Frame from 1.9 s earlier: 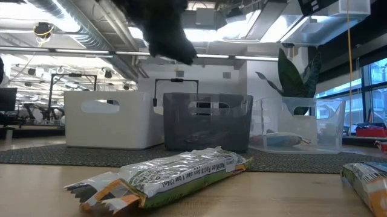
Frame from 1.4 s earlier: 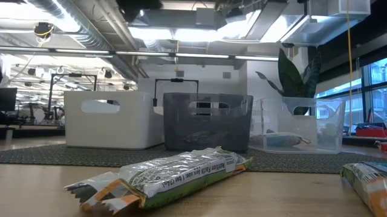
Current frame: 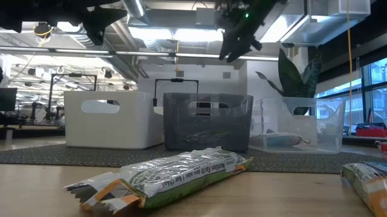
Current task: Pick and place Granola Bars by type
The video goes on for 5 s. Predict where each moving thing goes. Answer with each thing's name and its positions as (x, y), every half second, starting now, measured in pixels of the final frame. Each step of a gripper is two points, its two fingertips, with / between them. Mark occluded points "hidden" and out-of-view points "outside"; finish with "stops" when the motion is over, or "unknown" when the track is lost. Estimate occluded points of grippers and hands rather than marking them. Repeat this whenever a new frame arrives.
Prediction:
robot's right gripper: (220, 60)/(227, 63) (216, 69)/(221, 71) (220, 82)/(226, 83) (227, 108)/(234, 109) (234, 128)/(239, 126) (242, 133)/(247, 132) (242, 133)/(246, 132) (247, 143)/(251, 141) (247, 144)/(249, 143) (246, 143)/(248, 142) (235, 133)/(237, 133)

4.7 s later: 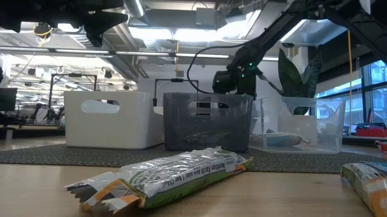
dark blue granola bar: hidden hidden (204, 95) (206, 100) (208, 105) (209, 108) (208, 118) (209, 135) stops
robot's right gripper: (245, 141)/(247, 140) (225, 123)/(226, 123) (207, 96)/(206, 96) (206, 84)/(201, 85) (214, 97)/(206, 97) (207, 108)/(200, 106) (204, 107)/(196, 105) (229, 62)/(220, 66) (290, 50)/(288, 53) (360, 79)/(361, 79) outside

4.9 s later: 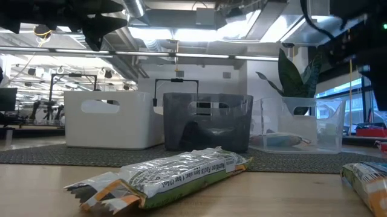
red and orange granola bar: (385, 147) (385, 147) (385, 147) (385, 147) (385, 147) (385, 147) (385, 147) (385, 147) hidden (383, 119) (304, 71)
robot's right gripper: (384, 111)/(386, 109) outside (386, 125)/outside outside outside outside outside outside outside outside (300, 69)/(298, 70)

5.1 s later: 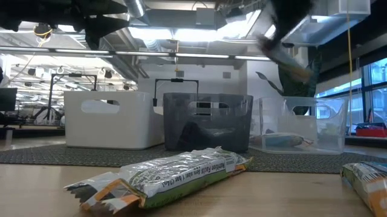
red and orange granola bar: (284, 59) hidden hidden hidden hidden (149, 9) (148, 18) (148, 19) (148, 20) (152, 29) (157, 37)
robot's left gripper: (129, 22)/(127, 10) (140, 20)/(134, 8) (160, 18)/(155, 11) (164, 19)/(159, 12) (165, 19)/(158, 9) (165, 16)/outside (165, 14)/(158, 1) (163, 11)/(160, 5) (163, 14)/(161, 8) (164, 29)/(163, 24) (168, 47)/(168, 44)
robot's right gripper: (270, 52)/(269, 53) outside outside outside outside outside outside outside outside/(154, 3) (233, 43)/(229, 48) (273, 36)/(267, 44)

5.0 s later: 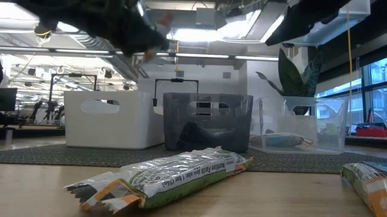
red and orange granola bar: (157, 37) (137, 72) (125, 100) (119, 111) hidden hidden hidden hidden hidden hidden hidden
robot's left gripper: (168, 47)/(168, 44) (138, 83)/(143, 80) (133, 115)/(138, 114) (131, 118)/(139, 116) (128, 74)/(132, 65) (18, 85)/(18, 74) outside outside outside outside outside
robot's right gripper: (273, 36)/(267, 44) (281, 63)/(274, 66) (281, 62)/(273, 66) (281, 63)/(273, 66) (281, 63)/(274, 67) (283, 66)/(276, 70) (282, 66)/(276, 70) (280, 64)/(274, 67) stops

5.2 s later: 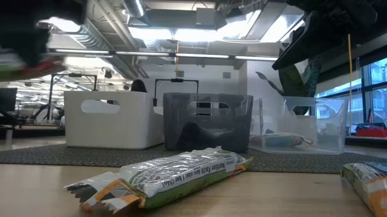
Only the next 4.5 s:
red and green granola bar: (25, 68) (72, 81) (119, 94) (131, 106) hidden hidden hidden hidden hidden hidden
robot's left gripper: (38, 75)/(38, 69) (136, 57)/(139, 52) (143, 87)/(147, 85) (142, 96)/(146, 94) (138, 96)/(143, 92) (88, 70)/(95, 61) outside outside outside outside
robot's right gripper: (280, 64)/(274, 67) (280, 65)/(274, 68) (281, 66)/(275, 69) (282, 66)/(275, 69) (282, 67)/(275, 70) (287, 78)/(279, 78) (283, 73)/(276, 75) (273, 57)/(268, 63) (264, 39)/(258, 48) (257, 22)/(251, 31)

